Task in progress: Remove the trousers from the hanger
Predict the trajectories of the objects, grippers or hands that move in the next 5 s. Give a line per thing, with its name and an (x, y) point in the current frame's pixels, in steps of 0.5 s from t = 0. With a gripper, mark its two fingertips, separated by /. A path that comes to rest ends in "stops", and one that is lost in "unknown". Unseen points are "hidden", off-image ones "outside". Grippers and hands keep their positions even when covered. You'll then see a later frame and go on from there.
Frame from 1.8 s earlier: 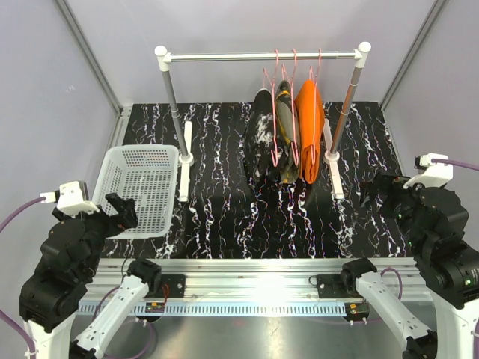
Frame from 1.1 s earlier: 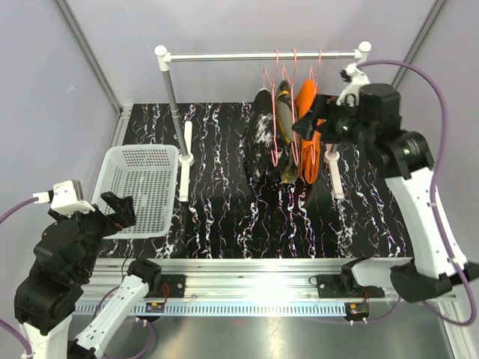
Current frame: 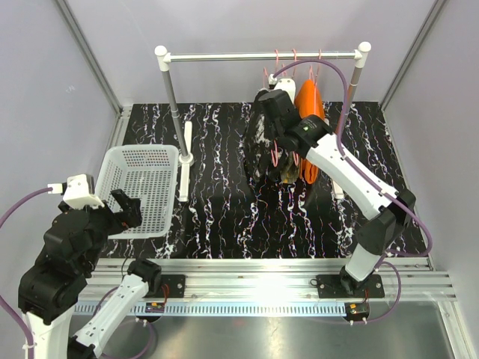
black and white patterned trousers: (260, 138) (260, 138) (266, 140) (251, 145) (240, 152) (238, 157) (241, 155) (232, 156) (212, 156) (191, 156) (130, 158)
pink wire hanger: (272, 109) (272, 107) (275, 93) (261, 107) (251, 123) (249, 133) (252, 133) (250, 142) (249, 157) (249, 173) (254, 178)
robot's left gripper: (106, 205)/(138, 199) (109, 205)/(141, 199) (116, 198)/(147, 193) (162, 162)/(189, 161) (222, 167)/(249, 185) (226, 163)/(255, 179) (231, 165)/(262, 182) (244, 166)/(246, 167) (213, 159)/(215, 159) (174, 144)/(175, 144) (109, 139)/(111, 139)
robot's right gripper: (272, 128)/(274, 128) (273, 124)/(273, 124) (275, 107)/(275, 107) (264, 110)/(264, 110) (252, 139)/(252, 139) (253, 146)/(253, 146) (252, 148)/(252, 148) (247, 154)/(247, 154) (255, 159)/(255, 159) (255, 184)/(255, 184) (263, 193)/(263, 193)

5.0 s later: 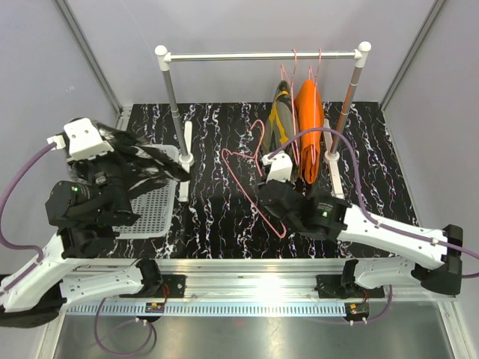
black and white patterned trousers: (126, 159) (92, 191) (123, 192) (142, 193) (125, 181) (88, 191) (114, 191) (129, 191) (135, 191) stops
pink wire hanger: (254, 179) (266, 156) (269, 154) (270, 153) (268, 155) (267, 153) (266, 152) (267, 153) (267, 155) (267, 153) (264, 134)
robot's left gripper: (105, 140)/(107, 139) (95, 164)/(97, 163) (135, 170)/(136, 171) (138, 168)/(139, 168) (116, 161)/(117, 161) (53, 166)/(55, 165) (105, 159)/(106, 159) (125, 166)/(130, 165) (113, 153)/(143, 142) (139, 187)/(159, 174) (140, 186)/(160, 172)
robot's right gripper: (264, 193)/(264, 193) (275, 171)/(275, 171) (276, 172)/(276, 172) (281, 171)/(281, 171) (278, 172)/(278, 172) (277, 169)/(277, 169) (277, 170)/(277, 170) (277, 171)/(277, 171) (278, 172)/(278, 172) (278, 172)/(278, 172) (278, 159)/(278, 159)

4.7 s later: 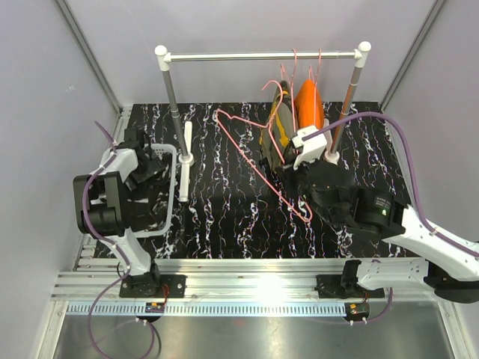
pink wire hanger: (267, 150) (262, 120) (256, 89) (258, 103) stops
pink wire hanger: (292, 108) (292, 108) (292, 108) (292, 108) (292, 108) (292, 108) (292, 108) (291, 107) (291, 104) (294, 97) (296, 90)
robot's left gripper: (141, 188)/(161, 175) (123, 166)/(146, 150) (99, 189)/(128, 173) (109, 196)/(139, 184) (109, 195)/(139, 184) (107, 194)/(138, 184) (109, 195)/(141, 185) (111, 195)/(142, 186) (112, 195)/(143, 187) (115, 191)/(146, 183) (132, 172)/(159, 171)
robot's right gripper: (278, 167)/(278, 167) (276, 148)/(276, 148) (262, 111)/(262, 111) (260, 127)/(266, 127) (254, 122)/(277, 120) (281, 116)/(302, 115) (289, 139)/(299, 138) (291, 134)/(294, 134) (289, 130)/(289, 130) (292, 116)/(292, 116) (297, 110)/(297, 110)

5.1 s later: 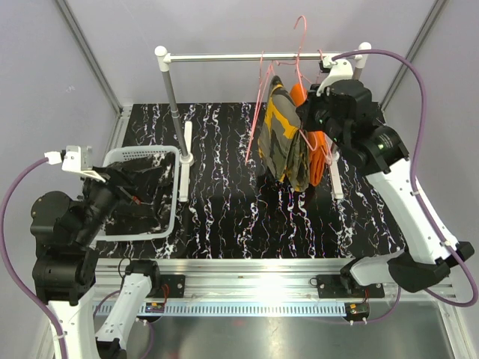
yellow and grey camouflage trousers: (284, 136) (287, 157) (290, 178) (300, 182) (311, 175) (309, 176) (307, 178) (309, 174) (312, 170) (314, 166) (314, 165)
orange trousers: (308, 134) (304, 134) (300, 134) stops
pink wire hanger: (297, 88) (303, 112) (309, 136) (325, 147) (344, 150) (344, 151) (344, 152) (346, 149) (349, 145) stops
robot's left gripper: (135, 163)/(162, 165) (145, 147)/(170, 152) (219, 166)/(246, 182) (283, 186)/(313, 209) (300, 176)/(332, 198) (309, 178)/(332, 195) (305, 176)/(332, 194) (301, 172)/(329, 192) (299, 173)/(328, 194) (300, 176)/(329, 198) (306, 172)/(334, 193)
robot's right gripper: (300, 109)/(300, 109) (307, 130)/(307, 130) (313, 160)/(313, 160) (332, 174)/(332, 174) (346, 177)/(346, 177) (347, 177)/(347, 177) (348, 178)/(348, 178) (343, 176)/(343, 176) (348, 172)/(348, 172) (355, 169)/(355, 169) (356, 173)/(356, 173)

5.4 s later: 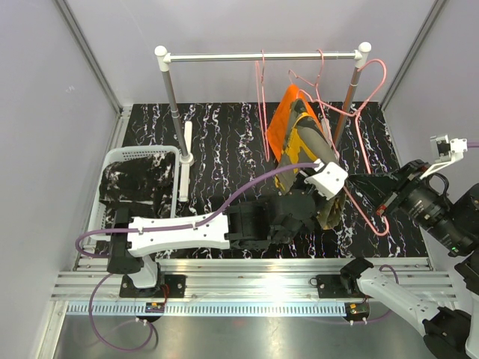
yellow and grey camouflage trousers: (310, 165) (298, 173) (284, 178) (251, 164) (162, 145) (87, 165) (125, 187) (102, 188) (117, 187) (126, 184) (93, 194)
pink wire hanger: (263, 105) (255, 104) (249, 102) (254, 101) (257, 105) (262, 107) (260, 103) (262, 103) (262, 103) stops
pink wire hanger: (349, 145) (332, 157) (319, 172) (323, 189) (331, 183) (333, 171) (328, 167) (327, 166) (326, 167) (328, 167) (333, 165)
robot's left gripper: (317, 174)/(325, 180) (307, 171)/(308, 172) (283, 156)/(285, 157) (241, 126)/(243, 127) (112, 98)/(115, 97) (83, 137)/(85, 137) (100, 165)/(101, 165) (57, 162)/(59, 162) (114, 156)/(116, 156) (117, 155)/(118, 155) (40, 179)/(42, 178)
robot's right gripper: (351, 174)/(351, 174) (338, 181)/(338, 181) (330, 199)/(330, 199) (333, 216)/(333, 216) (341, 211)/(341, 211) (342, 199)/(342, 199) (340, 197)/(340, 197) (339, 196)/(339, 196) (337, 197)/(337, 197) (339, 198)/(339, 198) (346, 197)/(346, 197)

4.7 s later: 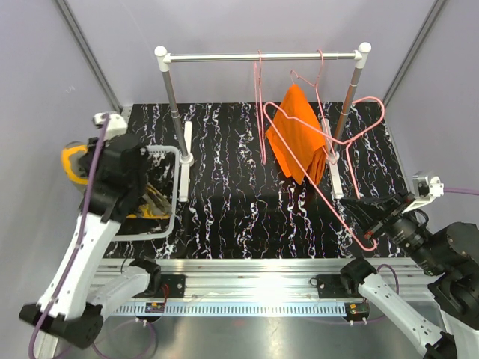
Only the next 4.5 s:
yellow and grey camouflage trousers: (116, 182) (74, 205) (121, 194) (131, 191) (134, 192) stops
pink wire hanger: (329, 166) (337, 165) (336, 167) (335, 168) (330, 165) (325, 144) (320, 123) (311, 102) (282, 101) (267, 106)
robot's left gripper: (81, 160)/(83, 160) (53, 174)/(55, 173) (135, 161)/(136, 162) (139, 159)/(150, 160) (103, 158)/(133, 149) (132, 183)/(155, 173) (112, 172)/(138, 158) (98, 191)/(128, 176) (103, 196)/(133, 183) (106, 194)/(137, 183)
robot's right gripper: (342, 197)/(342, 197) (349, 198)/(349, 198) (349, 201)/(349, 201) (349, 200)/(349, 200) (344, 197)/(344, 197) (332, 178)/(332, 178) (329, 150)/(329, 150) (317, 126)/(317, 126) (279, 128)/(279, 128) (269, 130)/(276, 129)

